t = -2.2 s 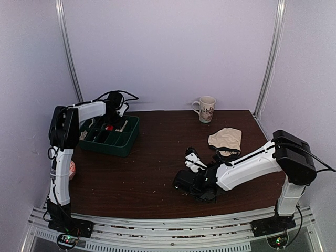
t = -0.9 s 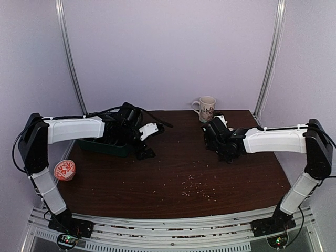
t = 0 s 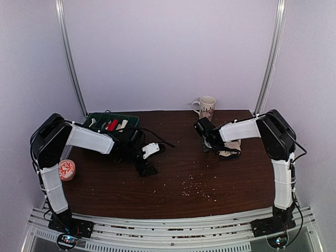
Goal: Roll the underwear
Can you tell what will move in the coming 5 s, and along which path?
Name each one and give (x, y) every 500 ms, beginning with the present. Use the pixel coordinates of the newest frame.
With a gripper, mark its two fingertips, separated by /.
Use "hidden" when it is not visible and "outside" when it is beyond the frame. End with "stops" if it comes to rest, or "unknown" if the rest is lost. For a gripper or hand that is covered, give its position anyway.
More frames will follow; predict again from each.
beige underwear with dark trim: (225, 142) (224, 143) (209, 149) (198, 157) (187, 165) (179, 173) (174, 184) (176, 181) (177, 177) (176, 175) (174, 175)
robot's left gripper: (152, 156)/(157, 173) (152, 154)/(157, 171) (152, 154)/(157, 170) (147, 147)/(153, 164) (146, 142)/(151, 162) (148, 145)/(153, 165) (150, 146)/(154, 163) (153, 162)/(153, 163) (153, 161)/(153, 161) (151, 156)/(151, 157) (150, 155)/(150, 156)
robot's right gripper: (209, 145)/(217, 143) (211, 143)/(211, 143) (207, 123)/(207, 123) (191, 126)/(191, 125) (181, 141)/(182, 141) (178, 146)/(179, 146) (170, 159)/(170, 158) (178, 152)/(179, 151) (181, 151)/(181, 150) (184, 149)/(184, 148) (183, 152)/(183, 152)

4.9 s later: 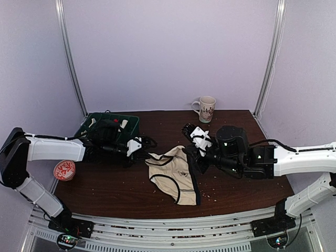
beige underwear with dark trim: (175, 174) (173, 177) (170, 181) (173, 174) (175, 164) (172, 161) (170, 164) (169, 169) (170, 173) stops
robot's left gripper: (150, 156)/(150, 157) (147, 156)/(147, 157) (140, 157)/(139, 158) (161, 146)/(161, 147) (160, 140)/(161, 140) (155, 144)/(156, 146) (151, 141)/(153, 144) (149, 146)/(150, 151) (148, 153)/(150, 160) (148, 151)/(150, 163) (147, 148)/(149, 166)
robot's right gripper: (183, 149)/(184, 149) (180, 156)/(181, 155) (178, 164)/(179, 163) (195, 145)/(196, 145) (194, 139)/(194, 139) (187, 144)/(187, 144) (183, 152)/(183, 151) (185, 166)/(185, 166) (184, 180)/(186, 176) (183, 183)/(187, 174) (174, 186)/(177, 179)

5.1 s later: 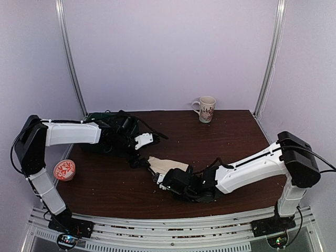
robot's left gripper: (147, 147)/(149, 165) (143, 149)/(147, 166) (143, 151)/(147, 167) (152, 140)/(154, 147) (154, 158)/(155, 161) (153, 157)/(155, 161) (148, 149)/(153, 161) (150, 147)/(153, 157) (150, 157)/(152, 166) (148, 151)/(153, 165) (142, 141)/(149, 158)
robot's right gripper: (175, 186)/(177, 179) (175, 188)/(175, 188) (175, 197)/(176, 189) (180, 164)/(183, 161) (183, 166)/(184, 166) (188, 169)/(188, 169) (186, 170)/(188, 170) (186, 164)/(188, 163) (188, 172)/(190, 171) (190, 169)/(194, 166) (173, 191)/(179, 178)

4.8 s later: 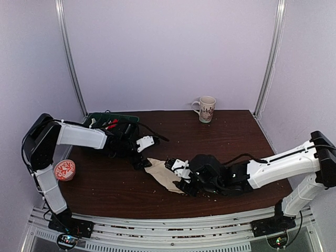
beige underwear with dark trim: (171, 174) (171, 174) (171, 174) (170, 173) (166, 175) (165, 179) (166, 179) (166, 177) (166, 177) (165, 178) (163, 175)
robot's left gripper: (146, 148)/(151, 165) (140, 137)/(148, 153) (140, 137)/(148, 153) (141, 138)/(149, 153) (144, 144)/(148, 162) (152, 155)/(152, 174) (150, 161)/(145, 183) (152, 169)/(148, 188) (147, 172)/(146, 176) (143, 179)/(143, 179) (146, 168)/(141, 184)
robot's right gripper: (174, 182)/(181, 170) (172, 197)/(175, 185) (174, 190)/(176, 183) (172, 190)/(173, 190) (172, 189)/(172, 189) (168, 189)/(168, 189) (173, 183)/(173, 183) (173, 180)/(173, 180) (175, 180)/(175, 180) (176, 181)/(176, 181) (173, 179)/(173, 179)

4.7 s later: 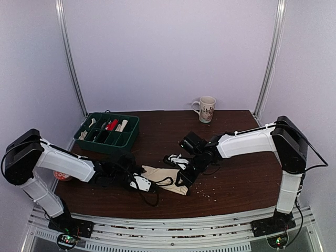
beige underwear with dark trim: (165, 179) (161, 171) (162, 171) (164, 173) stops
robot's left gripper: (146, 171)/(141, 182) (147, 169)/(143, 183) (149, 163)/(147, 180) (156, 167)/(153, 183) (156, 170)/(154, 183) (155, 175)/(154, 180) (156, 172)/(156, 173) (154, 172)/(154, 172) (152, 174)/(151, 174) (152, 172)/(152, 173) (154, 170)/(153, 170)
robot's right gripper: (177, 184)/(177, 184) (168, 175)/(168, 174) (170, 176)/(170, 176) (169, 177)/(169, 177) (168, 177)/(168, 177) (168, 177)/(168, 177) (172, 174)/(176, 167) (171, 186)/(176, 176) (169, 183)/(175, 173) (174, 181)/(181, 170) (173, 183)/(181, 173)

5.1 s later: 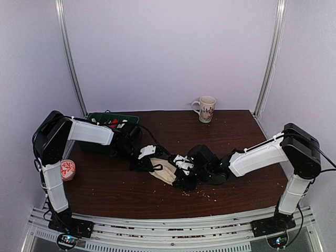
beige underwear with dark trim: (166, 172) (166, 171) (166, 172) (166, 170) (166, 169) (165, 166) (162, 163) (161, 161) (164, 164) (166, 166) (168, 166)
robot's left gripper: (153, 170)/(153, 171) (153, 170)/(153, 170) (151, 175)/(151, 175) (153, 177)/(153, 177) (153, 170)/(153, 172) (151, 162)/(151, 166) (151, 160)/(151, 163) (149, 157)/(149, 157) (146, 147)/(149, 154) (149, 155)/(150, 162) (149, 155)/(150, 161)
robot's right gripper: (173, 185)/(180, 174) (171, 181)/(171, 181) (175, 179)/(176, 178) (178, 182)/(179, 181) (179, 171)/(179, 171) (179, 169)/(180, 169) (175, 163)/(175, 162) (176, 161)/(177, 161) (181, 170)/(181, 170) (176, 185)/(176, 184) (185, 171)/(186, 170)

